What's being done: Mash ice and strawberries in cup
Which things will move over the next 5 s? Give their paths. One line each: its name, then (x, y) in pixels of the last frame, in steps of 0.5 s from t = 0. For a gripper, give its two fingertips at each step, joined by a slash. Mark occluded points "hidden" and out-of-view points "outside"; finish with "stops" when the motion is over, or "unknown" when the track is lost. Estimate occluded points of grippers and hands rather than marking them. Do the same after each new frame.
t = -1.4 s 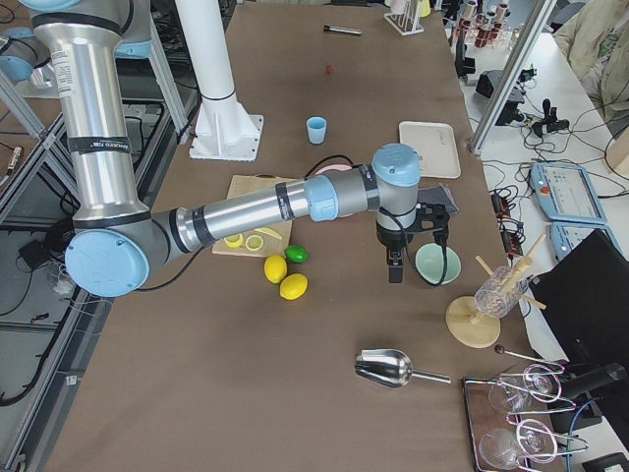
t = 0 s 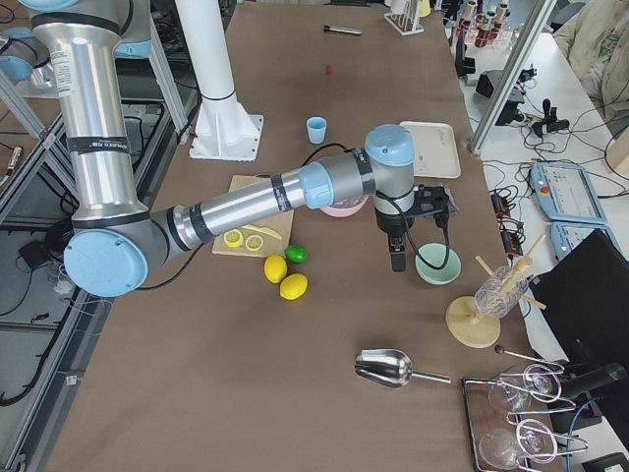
robot's right gripper: (397, 239)/(400, 269) (399, 235)/(401, 266) (396, 236)/(399, 267) (402, 221)/(406, 251) (408, 192)/(413, 221) (400, 166)/(402, 193) (388, 160)/(391, 186) (376, 157)/(379, 180) (366, 163)/(369, 184) (359, 170)/(363, 190) (351, 172)/(354, 191)

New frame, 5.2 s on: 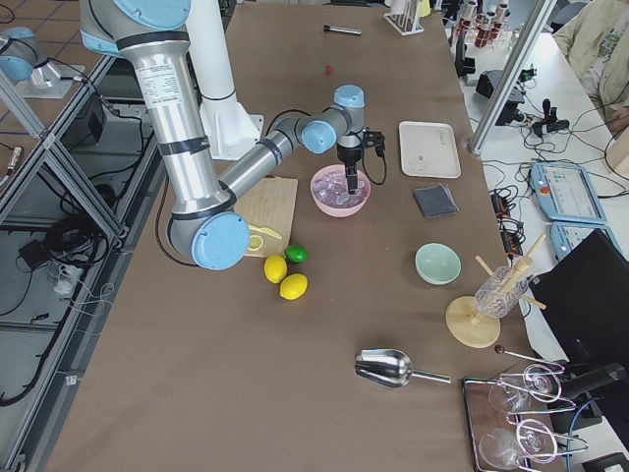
clear ice cube: (344, 201) (344, 201) (344, 201) (344, 200) (342, 199) (343, 193) (353, 170) (363, 147) (368, 127) (355, 119) (341, 111)
robot's right gripper: (348, 174)/(352, 193) (344, 179)/(348, 197) (343, 185)/(347, 201) (339, 186)/(343, 201) (337, 190)/(341, 203) (340, 193)/(341, 198) (350, 183)/(351, 188) (366, 151)/(367, 157) (368, 120)/(370, 125) (353, 108)/(356, 113) (337, 99)/(340, 104)

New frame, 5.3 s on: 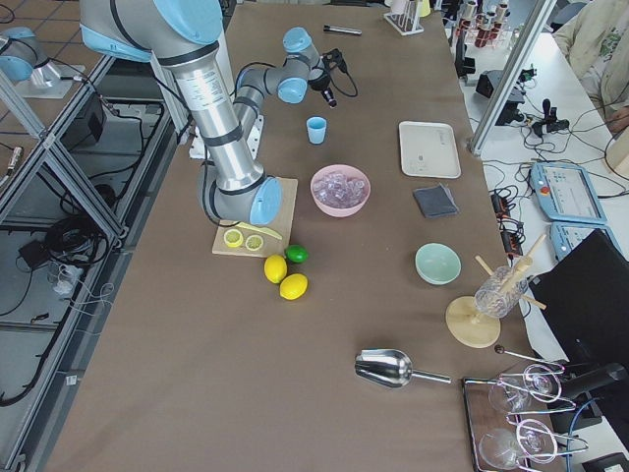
clear ice cube: (333, 106) (332, 113) (329, 117) (325, 118) hidden hidden hidden hidden hidden hidden hidden
robot's right gripper: (332, 100)/(334, 105) (330, 108)/(333, 112) (327, 111)/(329, 116) (322, 113)/(325, 117) (319, 111)/(323, 118) (322, 100)/(331, 117) (346, 106)/(355, 125) (362, 122)/(368, 144) (360, 153)/(365, 174) (350, 165)/(354, 186) (346, 176)/(350, 193)

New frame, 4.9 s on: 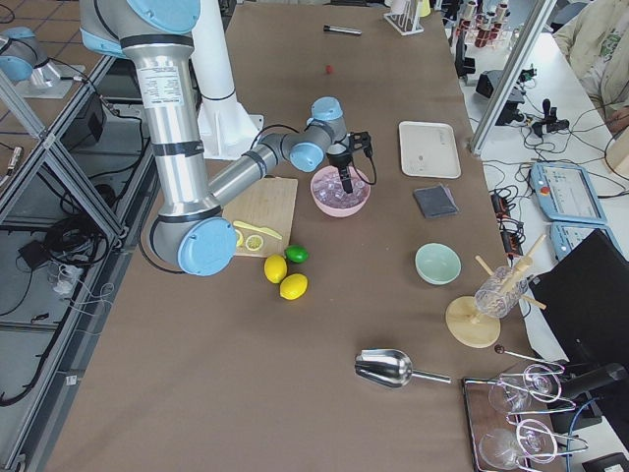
clear ice cube: (344, 202) (344, 202) (344, 202) (343, 201) (343, 199) (352, 187) (357, 165) (361, 138) (350, 123) (342, 117) (336, 116)
robot's right gripper: (346, 174)/(350, 192) (344, 180)/(347, 195) (341, 186)/(345, 201) (340, 189)/(343, 201) (341, 192)/(343, 198) (350, 182)/(351, 189) (362, 156)/(364, 162) (359, 131)/(362, 138) (348, 114)/(351, 120) (338, 105)/(342, 111) (331, 105)/(335, 111)

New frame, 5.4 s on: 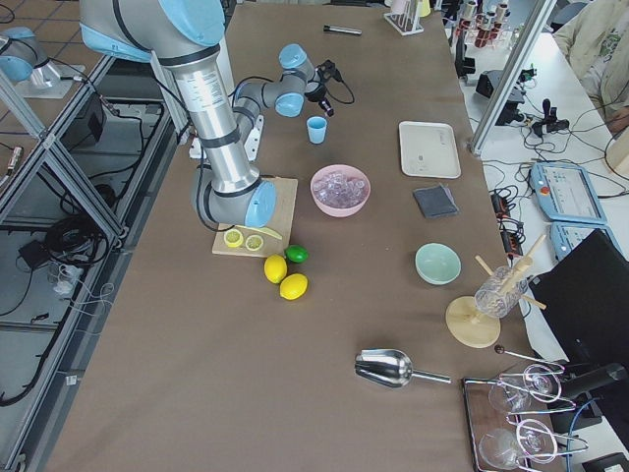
robot's right gripper: (327, 109)/(331, 114) (325, 111)/(329, 116) (321, 112)/(325, 117) (318, 112)/(322, 117) (315, 105)/(326, 118) (328, 101)/(340, 117) (343, 102)/(352, 121) (355, 114)/(363, 134) (361, 142)/(369, 164) (359, 149)/(366, 172) (357, 153)/(363, 174)

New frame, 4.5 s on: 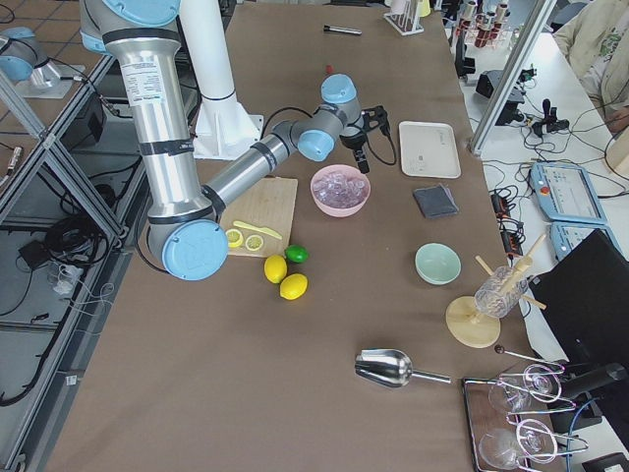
robot's right gripper: (359, 149)/(366, 171) (357, 153)/(363, 174) (349, 156)/(354, 177) (344, 164)/(350, 183) (342, 176)/(347, 194) (340, 183)/(345, 200) (339, 187)/(344, 205) (340, 185)/(344, 201) (341, 190)/(344, 206) (342, 195)/(344, 204) (345, 193)/(346, 197)

